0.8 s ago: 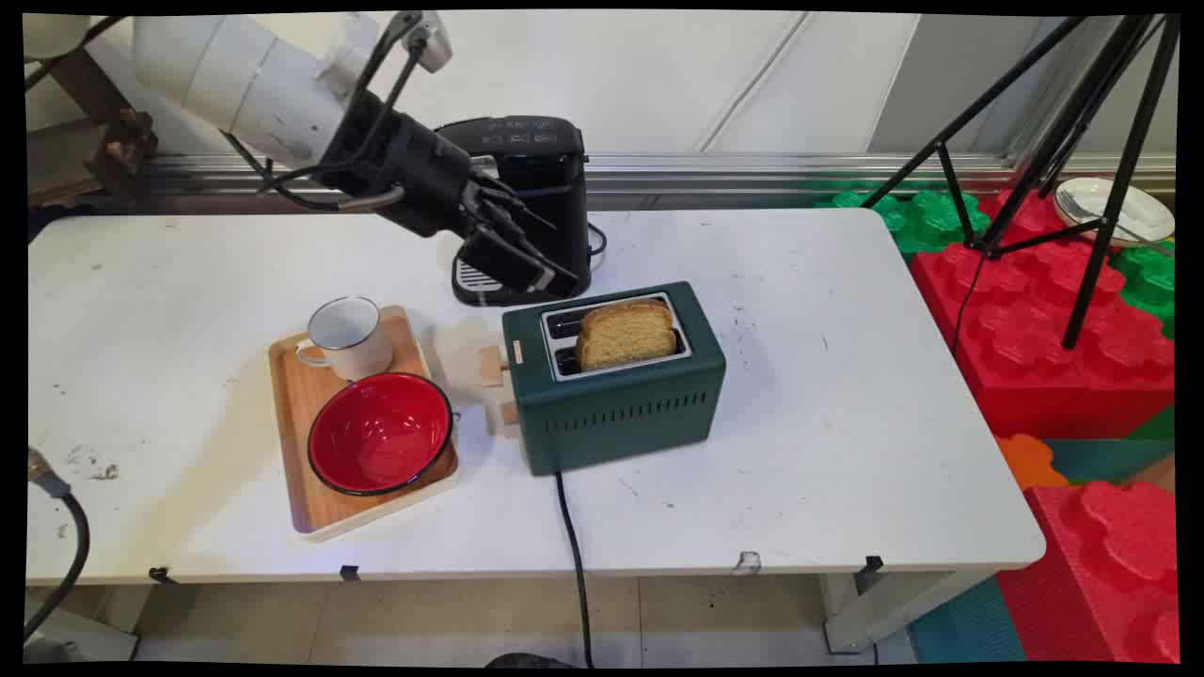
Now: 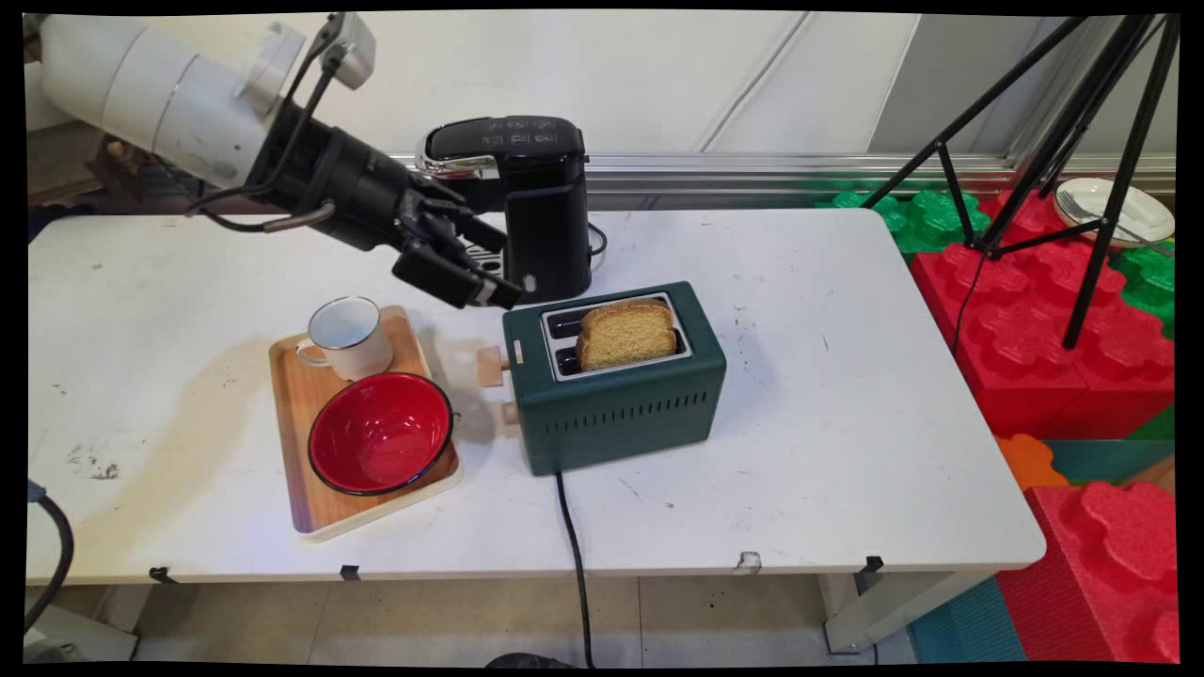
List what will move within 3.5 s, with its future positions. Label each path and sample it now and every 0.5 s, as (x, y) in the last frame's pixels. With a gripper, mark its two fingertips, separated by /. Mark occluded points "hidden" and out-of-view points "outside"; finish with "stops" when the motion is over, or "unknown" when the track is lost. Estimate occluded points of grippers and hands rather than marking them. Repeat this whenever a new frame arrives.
black robot gripper: (517, 299)/(504, 243) (507, 314)/(496, 262) (498, 327)/(490, 283) (495, 329)/(496, 315) (495, 338)/(499, 331) (497, 351)/(501, 343) (504, 365)/(508, 357) (503, 379)/(507, 371)

